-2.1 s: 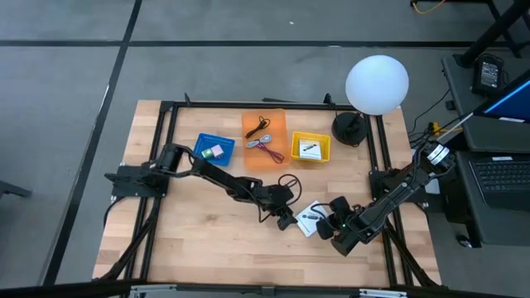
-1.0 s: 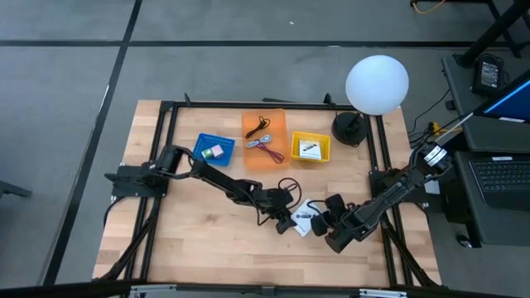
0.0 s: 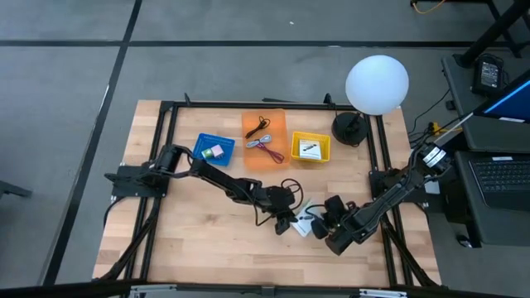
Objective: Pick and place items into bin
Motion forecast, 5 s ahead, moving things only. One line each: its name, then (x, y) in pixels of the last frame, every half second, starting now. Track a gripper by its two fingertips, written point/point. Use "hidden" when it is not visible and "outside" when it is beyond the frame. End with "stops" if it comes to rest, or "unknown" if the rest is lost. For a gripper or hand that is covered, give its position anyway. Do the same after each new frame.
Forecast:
white product box: (306, 218) (307, 212) (310, 200) (312, 185) (291, 174) (277, 171) (275, 176) (273, 185) (271, 189) (271, 186) (272, 182)
robot's left gripper: (297, 219)/(297, 220) (296, 214)/(296, 215) (297, 195)/(297, 196) (298, 190)/(298, 191) (277, 180)/(277, 181) (264, 177)/(264, 178) (263, 182)/(263, 183) (261, 188)/(261, 190) (258, 193)/(258, 194) (259, 192)/(258, 193) (260, 187)/(260, 188)
robot's right gripper: (322, 215)/(322, 215) (323, 210)/(323, 210) (324, 215)/(324, 215) (323, 217)/(323, 217) (318, 211)/(318, 211) (309, 197)/(311, 196) (287, 200)/(292, 192) (282, 205)/(285, 196) (286, 211)/(287, 201) (276, 205)/(276, 195) (271, 195)/(272, 189)

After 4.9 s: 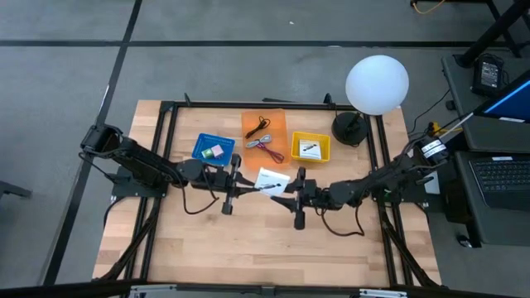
white product box: (272, 182) (272, 182) (275, 182) (285, 173) (296, 163) (303, 158) (306, 155) (307, 154) (307, 151) stops
robot's left gripper: (260, 188)/(259, 189) (260, 187)/(260, 188) (260, 184)/(260, 190) (252, 181)/(252, 185) (248, 183)/(248, 183) (247, 184)/(247, 184) (247, 185)/(247, 185) (247, 188)/(246, 188) stops
robot's right gripper: (272, 197)/(272, 190) (272, 191)/(272, 189) (275, 194)/(275, 192) (287, 190)/(287, 189) (302, 176)/(302, 175) (308, 171)/(308, 171) (307, 171)/(308, 171) (308, 165)/(308, 165) (309, 162)/(310, 163) (310, 158)/(310, 158) (311, 159)/(313, 160)

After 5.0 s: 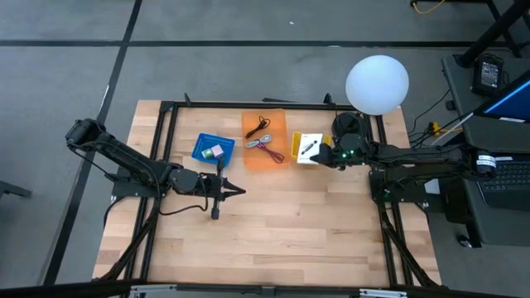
robot's left gripper: (246, 192)/(246, 192) (246, 192)/(246, 192) (246, 192)/(246, 192) (246, 187)/(246, 187) (247, 181)/(247, 181) (241, 171)/(241, 171) (221, 156)/(221, 156) (209, 147)/(209, 147) stops
robot's right gripper: (311, 159)/(313, 160) (311, 154)/(314, 155) (316, 147)/(318, 146) (314, 158)/(314, 158) (316, 167)/(316, 167) (309, 174)/(309, 174) (310, 161)/(310, 161) (309, 168)/(309, 168) (310, 171)/(310, 171) (311, 169)/(311, 169) (325, 162)/(325, 162)

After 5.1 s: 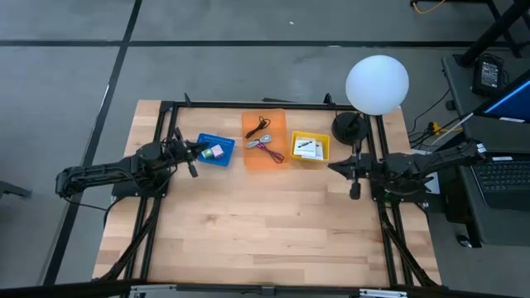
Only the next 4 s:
robot's right gripper: (328, 165)/(328, 165) (329, 177)/(329, 177) (331, 175)/(331, 175) (331, 177)/(331, 177) (334, 182)/(334, 182) stops

